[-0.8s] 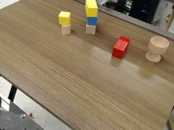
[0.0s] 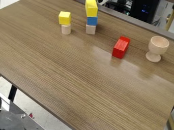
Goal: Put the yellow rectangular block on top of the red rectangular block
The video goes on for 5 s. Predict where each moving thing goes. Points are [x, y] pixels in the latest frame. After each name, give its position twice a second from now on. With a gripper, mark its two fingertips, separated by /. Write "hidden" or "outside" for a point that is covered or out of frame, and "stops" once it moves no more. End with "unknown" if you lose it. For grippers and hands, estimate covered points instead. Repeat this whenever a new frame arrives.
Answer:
yellow rectangular block: [91, 7] [91, 7] [91, 7] [91, 7] [91, 7] [91, 7] [94, 12] [102, 24] [111, 32] [118, 35] [122, 37]
black robot gripper: outside outside [81, 1]/[100, 4] [81, 3]/[99, 6] [83, 6]/[98, 8] [85, 9]/[97, 10] [87, 13]/[100, 15] [96, 23]/[108, 28] [104, 31]/[117, 37] [112, 34]/[125, 39] [116, 37]/[128, 42]

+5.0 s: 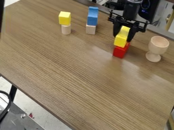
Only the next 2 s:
black robot gripper: [116, 37]/[128, 42] [116, 37]/[129, 41] [115, 37]/[129, 42] [112, 38]/[128, 44] [111, 37]/[131, 44]

